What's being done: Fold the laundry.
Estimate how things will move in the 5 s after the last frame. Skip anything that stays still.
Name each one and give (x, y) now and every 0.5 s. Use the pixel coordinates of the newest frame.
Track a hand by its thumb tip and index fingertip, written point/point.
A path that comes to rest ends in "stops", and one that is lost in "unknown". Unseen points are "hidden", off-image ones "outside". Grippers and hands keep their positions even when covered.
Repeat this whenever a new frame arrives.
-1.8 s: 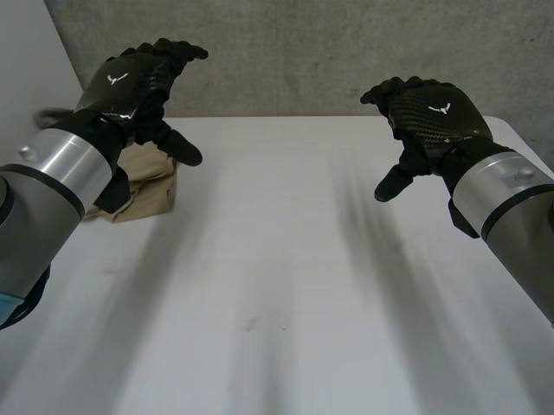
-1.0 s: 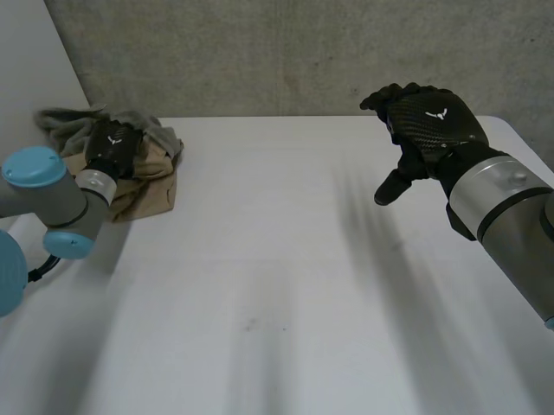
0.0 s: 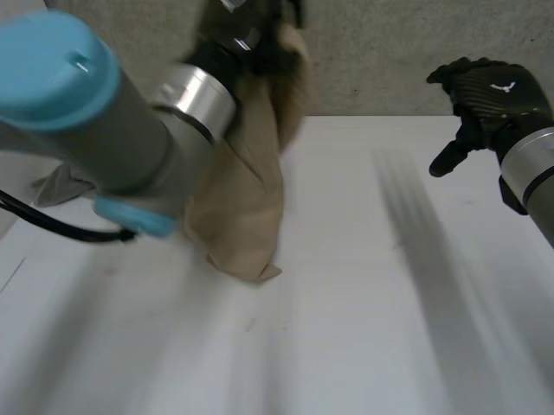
khaki shorts: (244, 169) (259, 208) (269, 240) (267, 235) (268, 236) (271, 276) (274, 301) (274, 306) (278, 286) (281, 244) (281, 198)
left robot hand: (293, 65)/(299, 22) (237, 160)/(247, 119) (199, 252)/(210, 209) (227, 304)/(236, 250) (251, 248)/(257, 220) (238, 215)/(256, 173) (204, 294)/(228, 232) (193, 306)/(206, 262) (195, 257)/(203, 229) (204, 205)/(214, 176) (230, 172)/(237, 141)
right robot hand: (435, 172)/(428, 80) (391, 234)/(364, 158) (355, 282)/(314, 226) (355, 268)/(327, 239) (375, 240)/(351, 211) (380, 237)/(348, 199) (364, 258)/(345, 225) (367, 268)/(350, 236) (380, 251)/(356, 219) (388, 221)/(361, 189) (378, 204)/(360, 171)

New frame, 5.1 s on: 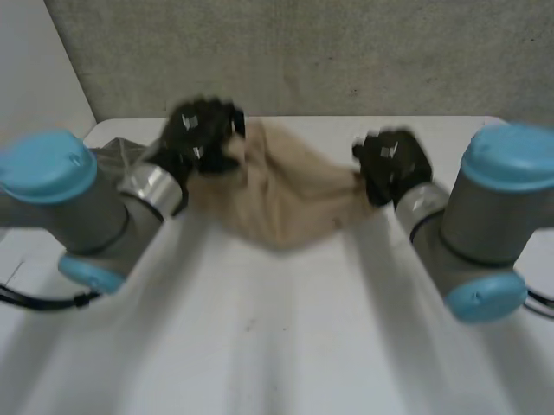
khaki shorts: (280, 188) (278, 208) (275, 224) (279, 232) (287, 264) (287, 134) (292, 134) (297, 210) (300, 222) stops
left robot hand: (235, 165)/(241, 134) (223, 237)/(233, 193) (217, 289)/(229, 237) (215, 268)/(224, 243) (192, 290)/(216, 261) outside (216, 235)/(230, 201) (205, 273)/(222, 233) (178, 300)/(195, 247) (187, 303)/(195, 270) (196, 280)/(201, 254)
right robot hand: (376, 201)/(360, 167) (382, 233)/(363, 195) (388, 262)/(365, 219) (395, 272)/(371, 228) (420, 289)/(384, 255) outside (385, 239)/(367, 206) (400, 268)/(379, 228) (429, 298)/(403, 244) (411, 295)/(389, 252) (399, 304)/(379, 269)

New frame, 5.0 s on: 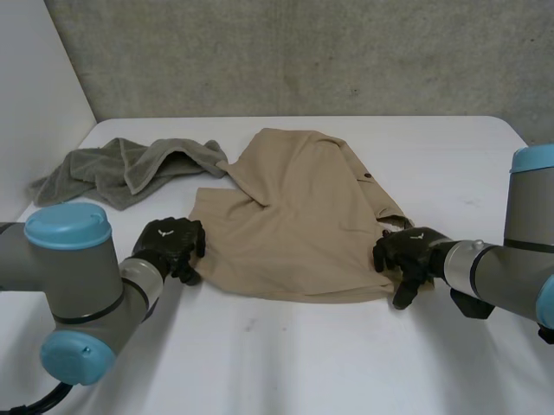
khaki shorts: (300, 225) (302, 222) (310, 221) (320, 225) (272, 116) (237, 179) (252, 189) (257, 206) (260, 216) (269, 232) (291, 270)
left robot hand: (196, 280)/(201, 254) (203, 269)/(208, 245) (178, 244)/(190, 222) (199, 197)/(217, 178) (173, 63)/(183, 51) (200, 184)/(216, 149) (196, 205)/(223, 155) (198, 201)/(222, 151) (201, 200)/(224, 150) (202, 232)/(225, 186) (197, 310)/(221, 272)
right robot hand: (399, 304)/(379, 269) (397, 292)/(383, 272) (449, 267)/(417, 238) (446, 229)/(417, 197) (433, 79)/(417, 64) (385, 204)/(360, 148) (356, 198)/(329, 134) (385, 233)/(363, 167) (380, 271)/(365, 204) (362, 313)/(347, 251) (405, 353)/(373, 307)

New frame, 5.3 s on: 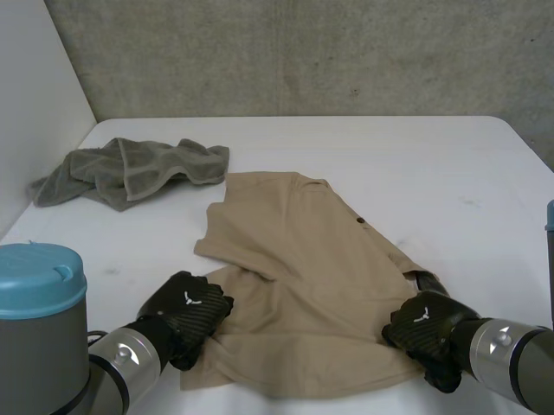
khaki shorts: (305, 293) (312, 299) (319, 304) (323, 296) (338, 267) (344, 256) (343, 266) (346, 275) (345, 281) stops
left robot hand: (194, 357)/(219, 323) (211, 323)/(239, 276) (233, 301)/(263, 246) (260, 301)/(287, 255) (273, 247)/(297, 192) (295, 223)/(315, 168) (309, 252)/(328, 208) (295, 287)/(316, 236) (305, 250)/(328, 196) (295, 286)/(315, 245) (261, 310)/(285, 270)
right robot hand: (430, 377)/(389, 340) (425, 325)/(396, 285) (417, 280)/(401, 244) (413, 229)/(404, 209) (414, 153)/(403, 135) (408, 131)/(396, 113) (403, 147)/(391, 131) (408, 158)/(397, 143) (401, 166)/(389, 151) stops

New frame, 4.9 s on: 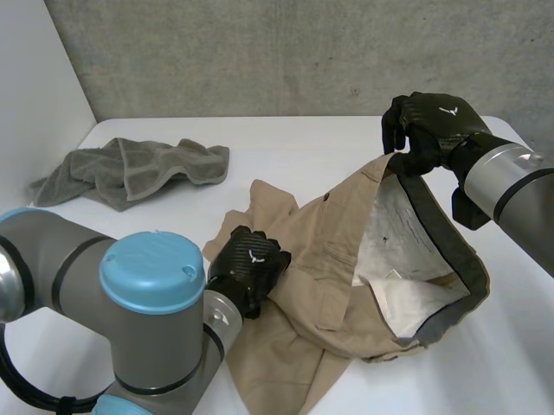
khaki shorts: (343, 280) (342, 279) (341, 278) (327, 239) (327, 220) (314, 238) (311, 242) (310, 242) (309, 239) (307, 249) (310, 265)
left robot hand: (258, 311)/(282, 271) (272, 304)/(294, 267) (287, 297)/(306, 264) (296, 138)/(306, 97) (298, 114)/(300, 81) (279, 172)/(291, 91) (292, 251)/(312, 167) (314, 335)/(341, 260) (323, 363)/(349, 305) (268, 309)/(285, 274) (179, 260)/(195, 232)
right robot hand: (401, 166)/(389, 152) (398, 169)/(386, 155) (396, 173)/(384, 158) (415, 167)/(405, 147) (421, 184)/(414, 112) (429, 192)/(403, 115) (428, 202)/(399, 144) (424, 213)/(398, 179) (427, 219)/(401, 199) (448, 265)/(415, 240) (484, 303)/(452, 279)

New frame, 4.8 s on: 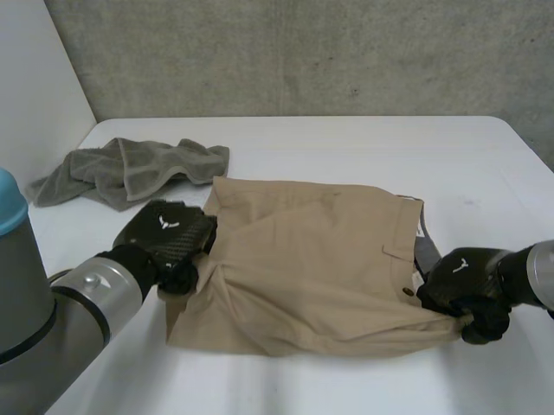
khaki shorts: (309, 271) (312, 258) (312, 266) (312, 275) (302, 234) (286, 160) (303, 229) (313, 271) (310, 237) (313, 242) (316, 138)
left robot hand: (193, 280)/(208, 251) (158, 230)/(175, 203) (178, 272)/(195, 235) (197, 314)/(216, 267) (189, 247)/(204, 206) (163, 107)/(171, 85) (198, 186)/(206, 168) (219, 235)/(226, 219) (203, 201)/(209, 183) (197, 194)/(204, 177) outside
right robot hand: (466, 334)/(428, 304) (512, 258)/(489, 240) (478, 270)/(452, 248) (443, 283)/(415, 255) (465, 216)/(442, 190) (525, 95)/(510, 76) (483, 198)/(455, 158) (443, 281)/(408, 227) (452, 219)/(429, 183) (455, 207)/(431, 183) outside

